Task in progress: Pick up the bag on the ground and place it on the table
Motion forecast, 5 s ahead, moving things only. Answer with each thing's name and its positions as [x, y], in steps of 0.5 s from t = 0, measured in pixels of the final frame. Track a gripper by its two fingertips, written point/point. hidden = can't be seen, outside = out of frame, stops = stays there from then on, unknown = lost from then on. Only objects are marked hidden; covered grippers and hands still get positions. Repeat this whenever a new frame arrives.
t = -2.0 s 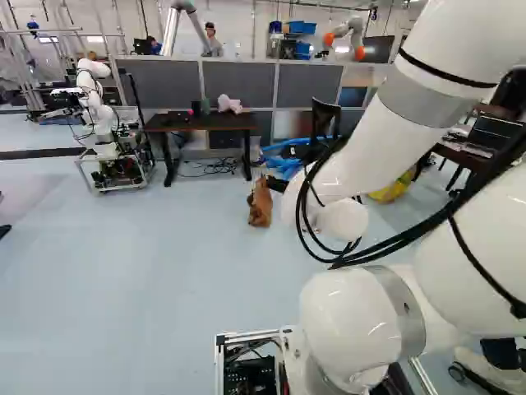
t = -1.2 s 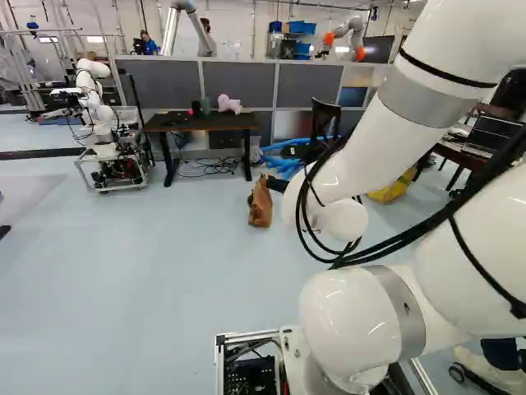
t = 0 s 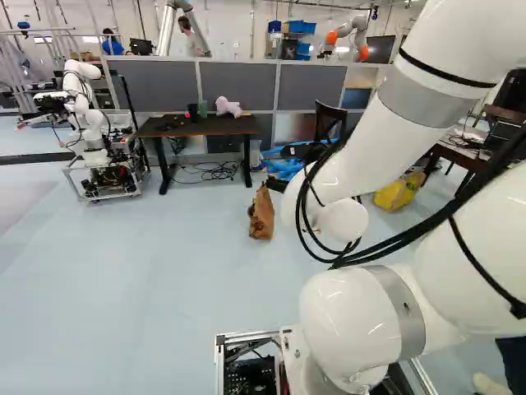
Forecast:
brown paper bag: [261, 214] [262, 221] [269, 229] [279, 241] [283, 253] [286, 261] [288, 267] stops
robot's right gripper: [272, 177]/[308, 176] [272, 177]/[308, 176] [272, 177]/[308, 176] [272, 177]/[308, 176] [272, 177]/[308, 176] [272, 177]/[308, 176] [271, 174]/[306, 173] [270, 169]/[304, 168] [268, 172]/[299, 171] [266, 182]/[296, 181] [267, 193]/[296, 193]

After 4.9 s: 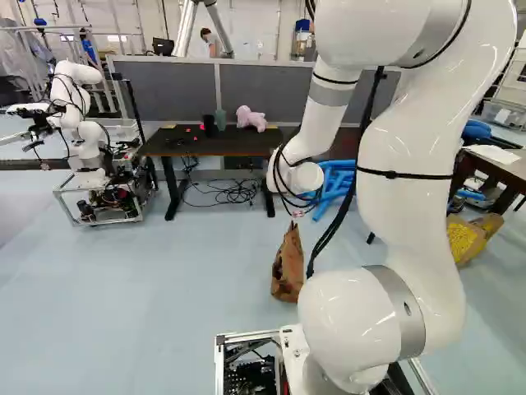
robot's right gripper: [266, 191]/[295, 190] [273, 202]/[302, 203] [279, 212]/[307, 215] [280, 220]/[308, 224] [280, 227]/[307, 232] [279, 233]/[306, 239] [277, 236]/[302, 244] [274, 239]/[298, 248] [272, 241]/[295, 251] [271, 244]/[294, 253] [270, 248]/[293, 257]

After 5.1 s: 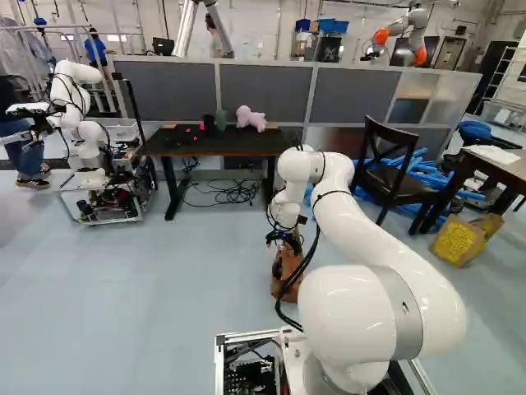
brown paper bag: [288, 267] [288, 267] [284, 266] [281, 266] [273, 264] [276, 267] [278, 271] [284, 275] [288, 279] [291, 280] [293, 276]
robot's right gripper: [270, 249]/[292, 258] [271, 251]/[292, 260] [279, 257]/[282, 258] [280, 256]/[281, 257] [280, 255]/[281, 256] [283, 258]/[284, 258] [287, 260]/[288, 260] [291, 264]/[292, 265] [295, 269]/[296, 269] [299, 272]/[300, 272] [300, 266]/[301, 266]

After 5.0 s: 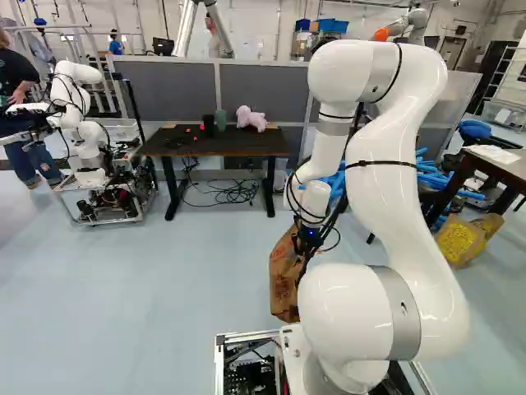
brown paper bag: [293, 276] [294, 271] [295, 266] [296, 260] [297, 254] [299, 246] [301, 239] [303, 231] [304, 223] [305, 216] [306, 210]
robot's right gripper: [300, 266]/[301, 266] [302, 264]/[303, 264] [303, 258]/[305, 258] [305, 252]/[306, 252] [306, 246]/[308, 246] [308, 239]/[309, 239] [310, 231]/[311, 231] [312, 223]/[313, 224] [313, 215]/[315, 215] [313, 206]/[315, 206] [313, 198]/[314, 198]

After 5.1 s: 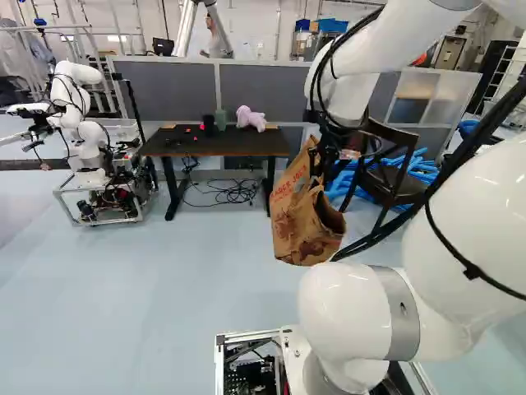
brown paper bag: [306, 208] [307, 201] [308, 191] [308, 180] [309, 168] stops
robot's right gripper: [313, 196]/[315, 197] [314, 188]/[315, 188] [313, 176]/[315, 177] [313, 164]/[315, 164] [313, 150]/[315, 150] stops

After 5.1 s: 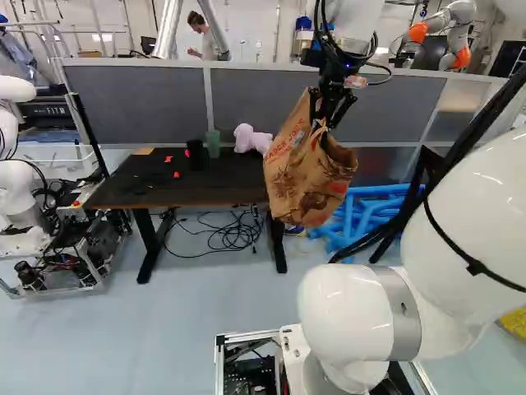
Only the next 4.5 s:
brown paper bag: [309, 166] [310, 166] [309, 166] [310, 166] [308, 166] [306, 167] [302, 172] [296, 176] [292, 181] [289, 184]
robot's right gripper: [313, 148]/[315, 149] [313, 148]/[315, 149] [313, 148]/[315, 149] [313, 148]/[315, 149] [313, 147]/[314, 147] [311, 146]/[313, 146] [306, 153]/[308, 153] [301, 158]/[303, 159] [297, 163]/[298, 163] [296, 170]/[297, 170]

